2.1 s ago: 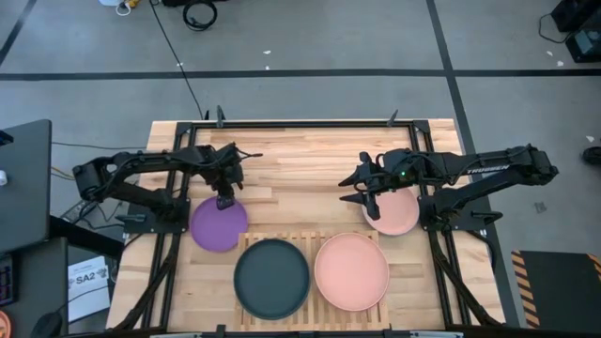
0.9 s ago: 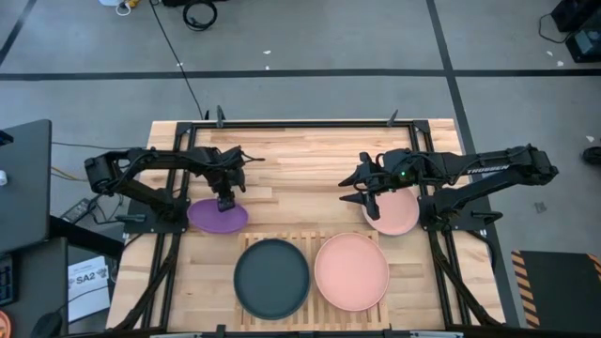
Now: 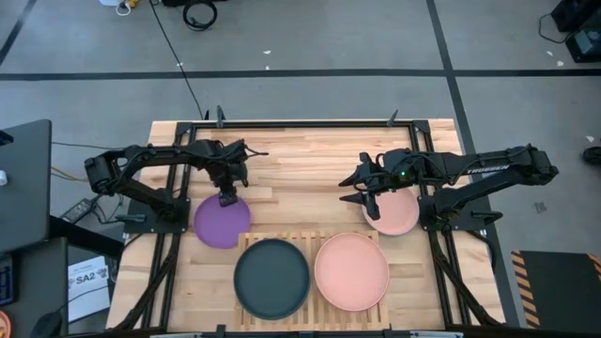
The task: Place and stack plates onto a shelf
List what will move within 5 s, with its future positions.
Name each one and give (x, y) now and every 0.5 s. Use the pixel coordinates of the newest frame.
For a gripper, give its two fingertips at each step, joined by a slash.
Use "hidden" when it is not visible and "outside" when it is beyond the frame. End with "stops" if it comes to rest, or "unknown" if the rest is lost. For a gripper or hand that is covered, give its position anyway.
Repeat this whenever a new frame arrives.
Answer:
purple plate: (223, 222) (223, 222) (223, 222) (232, 216) (248, 201) (269, 180) (284, 173) (293, 171) (299, 172) (302, 173) (304, 173)
robot's left gripper: (233, 190)/(234, 197) (227, 190)/(228, 197) (228, 191)/(228, 195) (228, 192)/(228, 192) (237, 175)/(237, 175) (256, 153)/(256, 153) (266, 150)/(266, 150) (273, 150)/(273, 150) (278, 151)/(278, 151) stops
robot's right gripper: (340, 199)/(339, 187) (340, 199)/(339, 187) (340, 199)/(339, 187) (340, 199)/(339, 187) (340, 199)/(339, 187) (334, 170)/(338, 159) (315, 155)/(322, 146) (312, 154)/(319, 145) (313, 154)/(320, 145) (315, 151)/(318, 148) (318, 149)/(318, 149)

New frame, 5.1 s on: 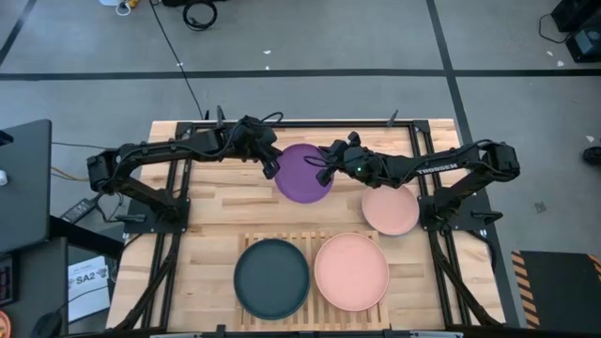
purple plate: (304, 173) (303, 174) (306, 171) (324, 149) (348, 138) (354, 192) (360, 246) (359, 261) (357, 266) (355, 269) (353, 270)
robot's right gripper: (318, 150)/(318, 149) (317, 150)/(318, 149) (319, 147)/(319, 146) (344, 122)/(344, 122) (372, 109)/(373, 109) (367, 162)/(367, 162) (352, 214)/(352, 214) (344, 232)/(344, 232) stops

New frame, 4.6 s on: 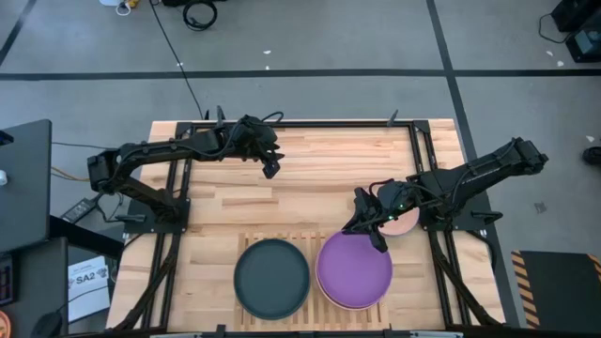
robot's right gripper: (344, 234)/(343, 232) (344, 236)/(343, 229) (345, 239)/(342, 227) (344, 237)/(341, 223) (348, 225)/(344, 211) (370, 190)/(371, 177) (382, 179)/(385, 167) (383, 176)/(385, 165) (382, 180)/(384, 169) (381, 181)/(382, 170) (380, 185)/(380, 174)

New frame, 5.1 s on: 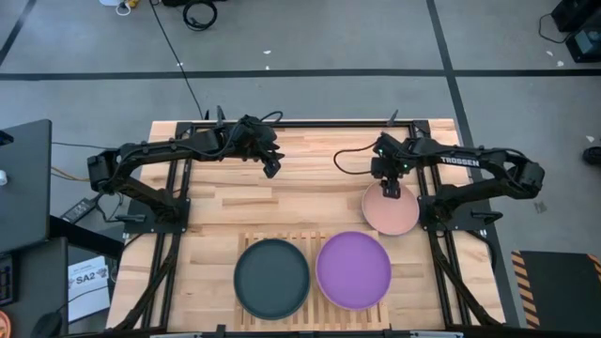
pink plate: (391, 207) (388, 204) (377, 200) (366, 182) (360, 165) (350, 163) (340, 160) (334, 165) (343, 202) (352, 239) (360, 266)
robot's right gripper: (381, 186)/(381, 175) (383, 181)/(383, 176) (378, 174)/(378, 174) (371, 156)/(371, 156) (369, 139)/(369, 139) (363, 112)/(363, 112) (353, 116)/(353, 116) (347, 146)/(347, 145) (351, 189)/(351, 189) (357, 216)/(357, 216) (362, 230)/(362, 230)

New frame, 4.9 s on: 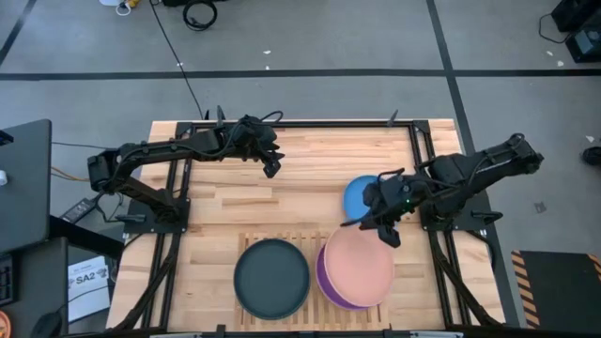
robot's right gripper: (361, 228)/(361, 228) (363, 232)/(363, 232) (363, 233)/(363, 232) (363, 234)/(363, 231) (362, 236)/(361, 229) (352, 213)/(352, 204) (362, 189)/(363, 180) (365, 171)/(366, 162) (366, 155)/(367, 148) (367, 165)/(369, 159) (371, 173)/(372, 167)

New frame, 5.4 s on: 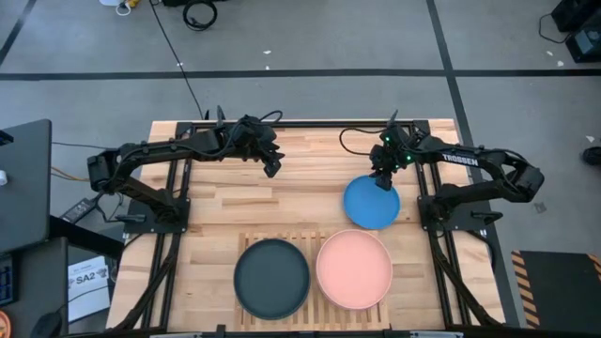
blue plate: (372, 202) (371, 202) (371, 202) (368, 198) (355, 179) (343, 161) (333, 145) (329, 144) (327, 148) (323, 151) (320, 154)
robot's left gripper: (279, 148)/(284, 155) (279, 148)/(284, 155) (279, 148)/(284, 155) (279, 148)/(284, 155) (279, 148)/(284, 155) (282, 145)/(287, 152) (288, 133)/(293, 140) (288, 132)/(294, 139) (293, 135)/(298, 142) stops
robot's right gripper: (370, 176)/(372, 170) (370, 178)/(371, 172) (370, 180)/(372, 174) (372, 179)/(372, 179) (364, 167)/(364, 167) (353, 134)/(353, 134) (353, 126)/(353, 126) (352, 125)/(352, 125) (353, 132)/(353, 132) (351, 137)/(351, 137) (345, 142)/(345, 142)

